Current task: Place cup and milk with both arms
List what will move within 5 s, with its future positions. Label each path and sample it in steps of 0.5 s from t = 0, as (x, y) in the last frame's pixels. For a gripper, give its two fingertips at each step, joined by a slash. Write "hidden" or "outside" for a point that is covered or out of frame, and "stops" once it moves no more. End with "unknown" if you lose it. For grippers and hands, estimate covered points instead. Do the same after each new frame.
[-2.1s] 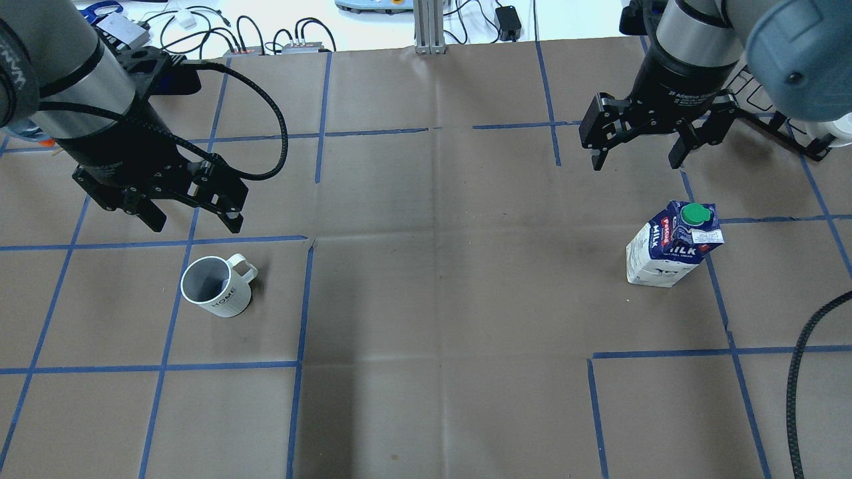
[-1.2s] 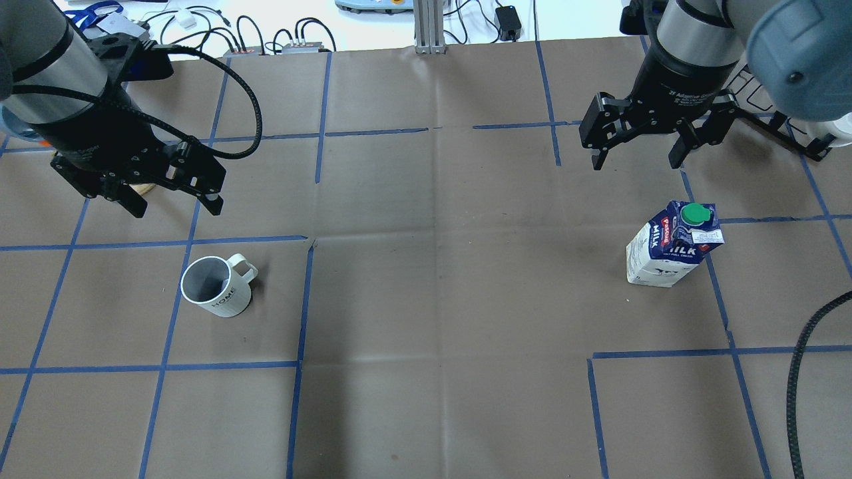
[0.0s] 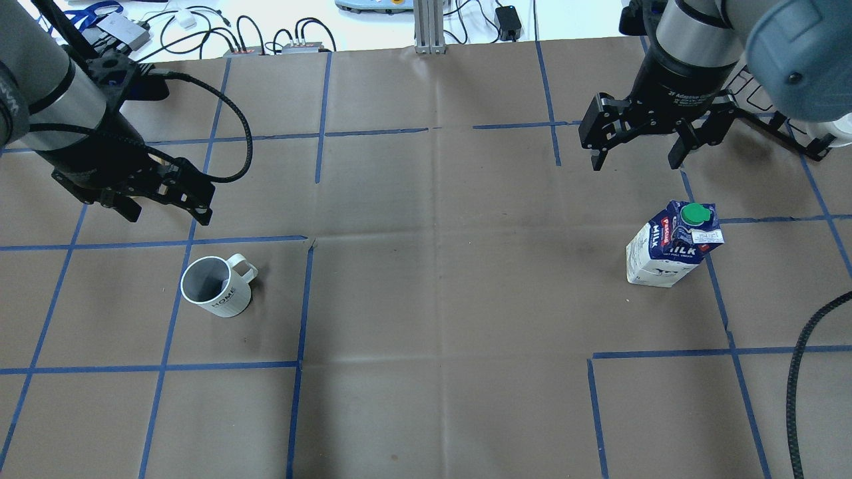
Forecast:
white mug: (220, 286) (220, 286) (220, 286) (220, 286) (220, 284) (224, 271) (280, 211) (336, 156) (384, 139) (402, 140) (408, 148)
robot's left gripper: (141, 216)/(207, 218) (123, 255)/(179, 258) (144, 269)/(194, 273) (155, 276)/(203, 279) (170, 282)/(206, 283) (190, 269)/(192, 269) (228, 210)/(230, 210) (306, 159)/(307, 159) (361, 135)/(363, 135) (378, 145)/(380, 145) (381, 152)/(383, 152)

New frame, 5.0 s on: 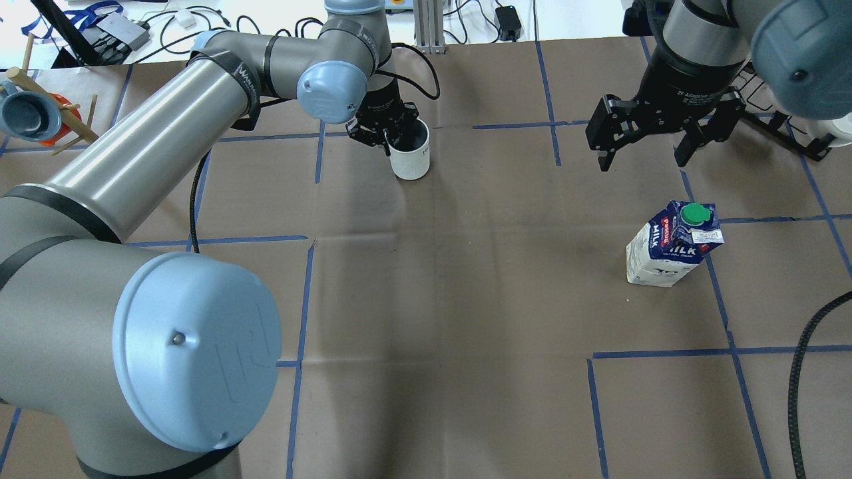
blue and white milk carton: (672, 245) (672, 245) (672, 245) (672, 245) (672, 245) (672, 245) (672, 245) (675, 239) (687, 207) (657, 155) (567, 113)
robot's left gripper: (381, 152)/(383, 151) (371, 150)/(386, 144) (294, 125)/(349, 115) (196, 158)/(270, 158) (161, 255)/(236, 251) (163, 265)/(236, 261) (172, 235)/(242, 232) (165, 231)/(236, 229) stops
robot's right gripper: (606, 164)/(676, 161) (613, 163)/(684, 159) (679, 169)/(749, 167) (692, 198)/(759, 198) (674, 209)/(738, 214) (664, 214)/(724, 218) (661, 220)/(716, 224) (671, 217)/(707, 219) (686, 176)/(725, 179) (650, 115)/(689, 113) (524, 76)/(558, 71)

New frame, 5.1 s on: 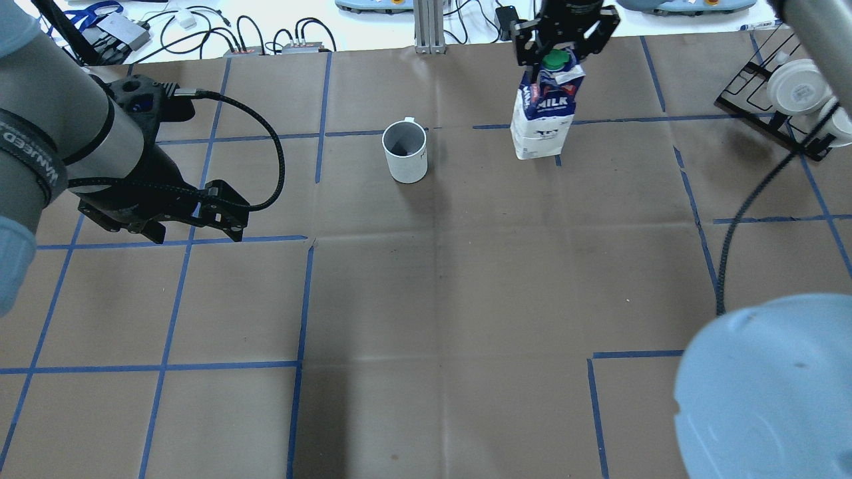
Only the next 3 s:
blue and white milk carton: (546, 106) (464, 114) (455, 126) stops
robot's right gripper: (503, 74)/(537, 69) (443, 86)/(474, 82) (441, 101)/(472, 96) (435, 99)/(484, 92) (467, 98)/(521, 87) (557, 125)/(618, 115) (603, 198)/(676, 190)

